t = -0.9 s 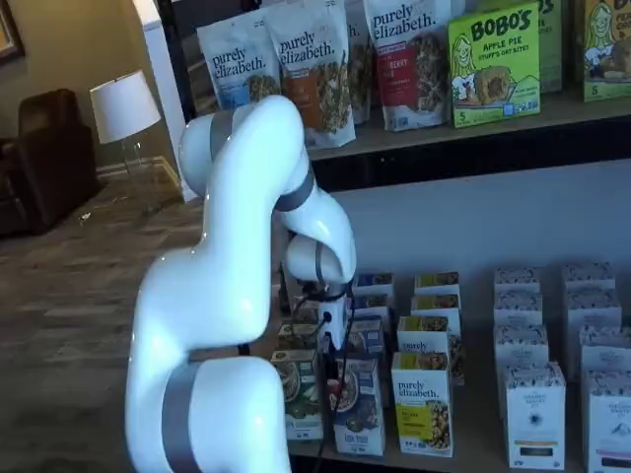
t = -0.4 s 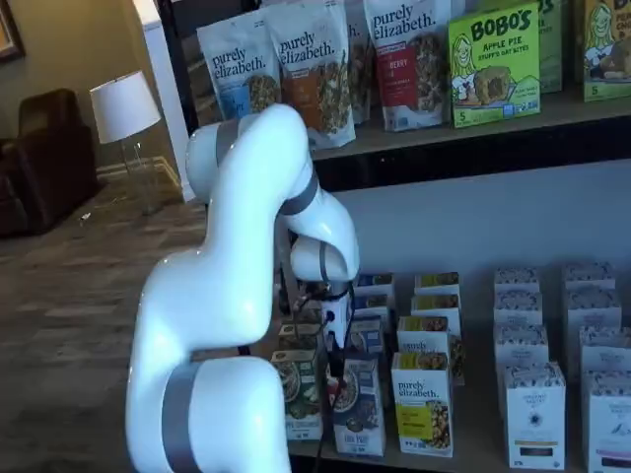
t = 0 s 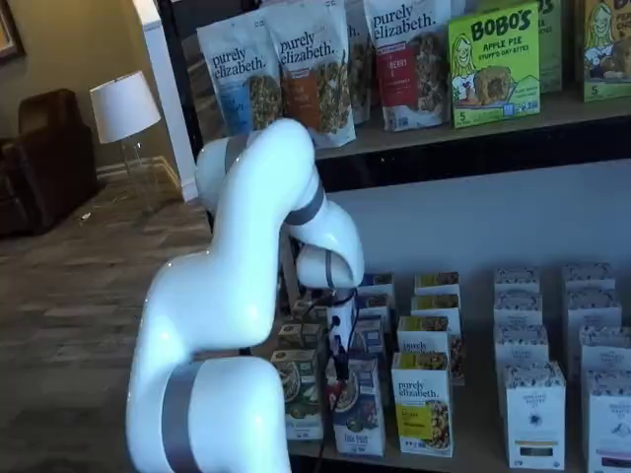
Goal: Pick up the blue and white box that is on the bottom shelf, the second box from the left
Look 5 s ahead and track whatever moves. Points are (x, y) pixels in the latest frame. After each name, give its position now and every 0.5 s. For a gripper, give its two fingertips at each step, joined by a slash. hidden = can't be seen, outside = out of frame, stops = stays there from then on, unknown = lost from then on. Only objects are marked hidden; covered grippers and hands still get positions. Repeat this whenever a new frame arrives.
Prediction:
blue and white box: (356, 406) (356, 406) (356, 406) (356, 406) (356, 406) (356, 407) (356, 407) (355, 406) (353, 405) (347, 405) (336, 401)
gripper: (343, 375)/(350, 346) (346, 379)/(353, 351) (347, 386)/(354, 359) (349, 392)/(355, 365) (350, 395)/(356, 368) (351, 394)/(356, 373) (351, 394)/(356, 376) (353, 394)/(356, 378) (351, 392)/(355, 376) (343, 392)/(347, 375) (330, 389)/(335, 372)

